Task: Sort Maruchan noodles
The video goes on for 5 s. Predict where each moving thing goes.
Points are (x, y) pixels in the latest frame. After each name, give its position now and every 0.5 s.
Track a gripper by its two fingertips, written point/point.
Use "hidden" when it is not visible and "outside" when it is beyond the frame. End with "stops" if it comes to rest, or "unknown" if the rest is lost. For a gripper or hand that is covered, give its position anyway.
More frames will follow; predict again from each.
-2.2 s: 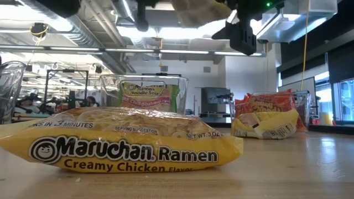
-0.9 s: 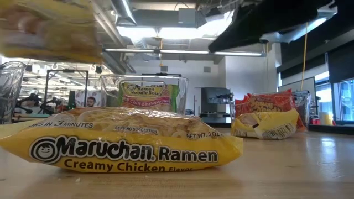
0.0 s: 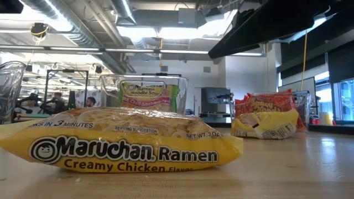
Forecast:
yellow creamy chicken ramen packet: hidden (6, 76) (10, 88) (17, 97) (25, 101) (29, 103) stops
yellow creamy chicken ramen packet: (121, 140) (121, 140) (121, 140) (121, 140) (121, 140) (121, 140) (121, 140) (121, 140) (126, 140) (150, 137) (160, 136)
clear plastic bin: (4, 98) (12, 99) (21, 101) (25, 103) (29, 104) stops
robot's left gripper: outside outside outside (19, 81)/(9, 81) (52, 76)/(44, 79) (63, 58)/(57, 60) outside (128, 15)/outside (81, 105)/(71, 89) (111, 137)/(105, 118) (108, 72)/(112, 49)
robot's right gripper: (225, 47)/(213, 55) (223, 46)/(213, 55) (225, 44)/(214, 55) (225, 44)/(214, 55) (225, 43)/(214, 55) (227, 43)/(215, 55) (246, 71)/(230, 76) (278, 79)/(253, 88) (256, 80)/(234, 97) (236, 127)/(221, 126) (279, 100)/(255, 112)

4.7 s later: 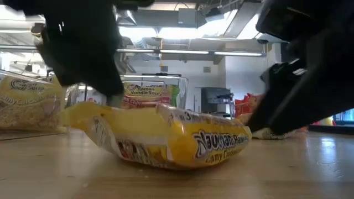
yellow creamy chicken ramen packet: (160, 135) (159, 137) (159, 137) (161, 136) (160, 136) (160, 138) (164, 138) (175, 137) (185, 136) (195, 133) (180, 102)
robot's left gripper: (120, 106)/(114, 68) (121, 95)/(131, 79) (127, 110)/(141, 94) (123, 131)/(138, 115) (119, 143)/(138, 118) (132, 131)/(153, 98) (161, 135)/(181, 96) (169, 124)/(182, 97) (171, 109)/(177, 91) (171, 100)/(171, 98) (175, 66)/(175, 65)
robot's right gripper: (265, 130)/(246, 129) (278, 108)/(252, 120) (262, 105)/(241, 112) (238, 144)/(230, 134) (240, 158)/(231, 142) (235, 154)/(228, 141) (235, 155)/(227, 141) (236, 155)/(227, 141) (247, 154)/(230, 132) (268, 138)/(240, 114) outside/(299, 93)

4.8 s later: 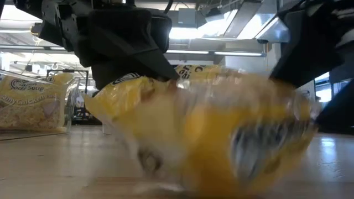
yellow creamy chicken ramen packet: (202, 129) (147, 62) (89, 10) (32, 27) (10, 78) (10, 98) (9, 102) stops
robot's left gripper: (174, 88)/(175, 87) outside outside (31, 3)/(30, 2) outside (8, 80)/(4, 80) (2, 72)/outside outside outside (181, 24)/outside (177, 20)/outside
robot's right gripper: (312, 125)/(266, 100) outside/(312, 91) outside/(306, 86) (304, 102)/(279, 84) (293, 106)/(272, 89) (298, 110)/(274, 92) (297, 110)/(273, 92) outside/(312, 30) outside outside outside

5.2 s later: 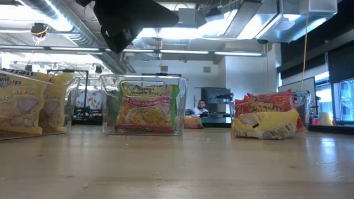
yellow creamy chicken ramen packet: hidden (342, 140) (333, 142) (327, 143) (314, 142) (263, 141) (264, 141) (264, 141) (263, 139) (260, 125) (248, 113)
robot's left gripper: (178, 21)/outside (180, 22)/outside (181, 24)/outside (242, 82)/(255, 66) (289, 153)/(318, 146) (228, 110)/(246, 82) (212, 127)/(227, 124) (220, 142)/(235, 146) (218, 146)/(231, 154) (206, 152)/(216, 163) (201, 158)/(206, 171)
robot's right gripper: outside outside outside/(344, 45) outside outside/(353, 129) (347, 87)/(317, 86) (301, 110)/(290, 127) (279, 114)/(279, 151) (256, 110)/(258, 154) (234, 48)/(226, 102) (237, 62)/(229, 103)

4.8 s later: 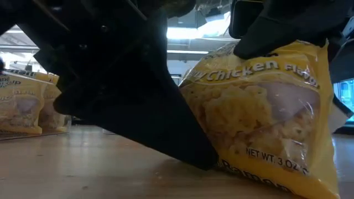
yellow creamy chicken ramen packet: (259, 116) (231, 108) (204, 100) (185, 95) (182, 96) (181, 99) (179, 102) (176, 98) (137, 51) (57, 7) (16, 27)
robot's left gripper: (207, 151)/(217, 161) (146, 78)/(132, 65) outside outside (190, 57)/(197, 23) (172, 67)/(175, 45) (169, 62)/(170, 47) (168, 58)/(168, 49) (146, 19)/(145, 10) outside outside
robot's right gripper: (237, 57)/(229, 105) (227, 73)/(220, 90) (193, 42)/(189, 55) (199, 64)/(194, 74) (195, 62)/(191, 72) (194, 62)/(190, 72) (188, 30)/(183, 55) outside/(228, 19) outside outside outside

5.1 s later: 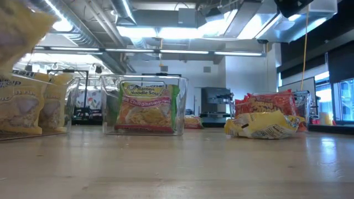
yellow creamy chicken ramen packet: (31, 103) (41, 103) (46, 103) stops
yellow creamy chicken ramen packet: (9, 102) (18, 102) (22, 103) stops
yellow creamy chicken ramen packet: (10, 33) (7, 78) (4, 106) stops
yellow creamy chicken ramen packet: (264, 125) (264, 125) (264, 125) (264, 125) (264, 125) (263, 125) (265, 128) (288, 133) stops
robot's left gripper: outside outside outside outside outside (110, 38)/(107, 17) (112, 43)/(109, 21) (120, 34)/(116, 5) (209, 40)/(222, 12) (226, 96)/(243, 85) (224, 109)/(240, 103)
robot's right gripper: outside outside outside outside (276, 66)/(275, 67) (245, 99)/(253, 102) (251, 120)/(255, 120) (316, 66)/(287, 79) outside (348, 58)/(332, 82) (348, 116)/(339, 147)

